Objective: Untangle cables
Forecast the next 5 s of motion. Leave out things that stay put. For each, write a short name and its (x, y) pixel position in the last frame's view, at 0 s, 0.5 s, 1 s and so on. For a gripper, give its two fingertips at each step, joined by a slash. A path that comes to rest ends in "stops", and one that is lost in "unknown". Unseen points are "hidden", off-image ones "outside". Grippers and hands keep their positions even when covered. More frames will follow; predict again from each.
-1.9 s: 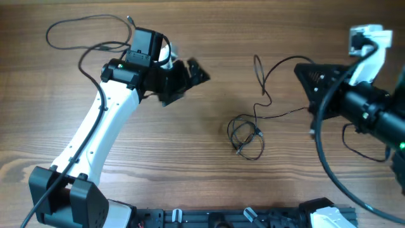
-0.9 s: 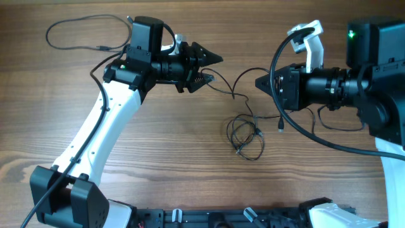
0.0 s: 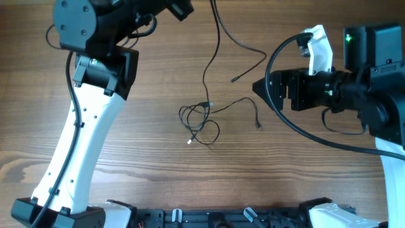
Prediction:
long thin black USB cable: (218, 54) (213, 41) (171, 45) (105, 68) (74, 92) (73, 100) (78, 98) (98, 99) (120, 101) stops
coiled black USB cable: (209, 121) (207, 129) stops
robot's left gripper: outside outside outside (51, 22)/(51, 22) outside (43, 110)/(52, 80) (34, 96)/(46, 75) (50, 48)/(50, 48) (103, 84)/(103, 84) (84, 93)/(110, 79) (54, 120)/(78, 100)
robot's right gripper: (255, 86)/(286, 81) (223, 124)/(247, 120) (222, 128)/(247, 126) stops

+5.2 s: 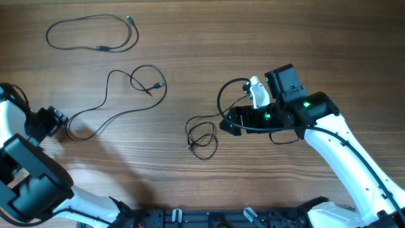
long thin black USB cable: (121, 101) (116, 100) (84, 80) (89, 84) (90, 85) (98, 83) (112, 97) (110, 98) (101, 94) (92, 89) (86, 86)
robot's left gripper: (45, 148)/(66, 125) (63, 131)/(63, 131) (10, 79)/(10, 79) (16, 65)/(44, 52) (72, 67)/(92, 67) (81, 57)/(81, 57) (75, 85)/(102, 89) (41, 124)/(67, 112) (45, 119)/(45, 119) (6, 80)/(24, 73) (23, 49)/(44, 29)

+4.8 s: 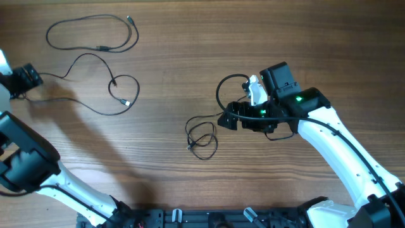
coiled black USB cable: (206, 132) (206, 132) (206, 132) (208, 130) (219, 123) (230, 115) (239, 117) (218, 116) (221, 110) (223, 106) (217, 107)
robot's left gripper: (10, 89)/(38, 76) (149, 75)/(170, 59) (171, 126)/(202, 124) (175, 139)/(203, 135) (191, 132)/(192, 131) (223, 94)/(223, 94) (228, 101)/(228, 101) (224, 99)/(224, 99) (207, 81)/(207, 80) (214, 80)/(214, 80) (199, 73)/(199, 73)
robot's right gripper: (219, 122)/(244, 125) (251, 125)/(276, 132) (253, 137)/(279, 142) (252, 130)/(277, 134) (252, 129)/(277, 134) (251, 128)/(277, 133) (243, 108)/(264, 115) (274, 130)/(274, 130) (238, 123)/(256, 128) (247, 115)/(248, 116) (272, 111)/(296, 126)

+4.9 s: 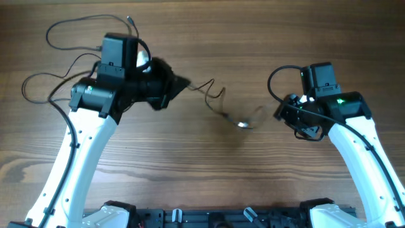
coiled black USB cable: (220, 105) (202, 117) (89, 132) (48, 146) (49, 144) (52, 132) (54, 135) (54, 138) (58, 139) (64, 143) (51, 136)
robot's left gripper: (189, 82)/(189, 82) (166, 93)/(166, 93) (48, 123)/(48, 123) outside (13, 151)/(13, 127) (9, 125)/(15, 99) (28, 103)/(42, 75) (72, 129)/(81, 115) (41, 127)/(52, 109) (84, 145)/(84, 145) (34, 107)/(34, 107)
robot's right gripper: (277, 113)/(292, 124) (268, 113)/(295, 129) (267, 114)/(294, 130) (268, 116)/(294, 132) (267, 116)/(294, 131) (266, 117)/(293, 131) (263, 116)/(290, 130) (257, 118)/(284, 130) (255, 118)/(282, 130) stops

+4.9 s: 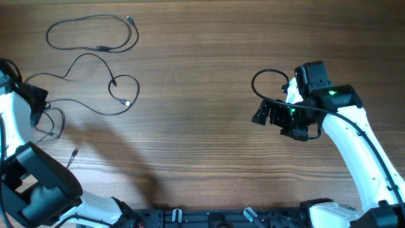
coiled black USB cable: (52, 136) (47, 140) (44, 144) stops
robot's left gripper: (38, 109)/(38, 109) (31, 136)/(32, 132) (7, 73)/(20, 39) (126, 94)/(152, 77) (88, 208)/(128, 216) stops
robot's right gripper: (254, 120)/(281, 132) (253, 119)/(280, 131) (249, 120)/(274, 132) (275, 144)/(303, 151) (282, 137)/(311, 148) (283, 137)/(311, 148) (285, 125)/(319, 123) (275, 123)/(308, 112) (290, 118)/(326, 114) stops

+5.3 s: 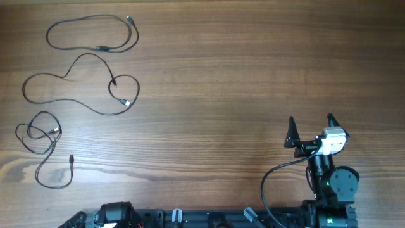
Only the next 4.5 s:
robot's left gripper: (86, 208)/(126, 214) (98, 127)/(134, 131) (108, 118)/(139, 120) (106, 117)/(138, 117) (92, 125)/(125, 118) (96, 123)/(130, 119) stops

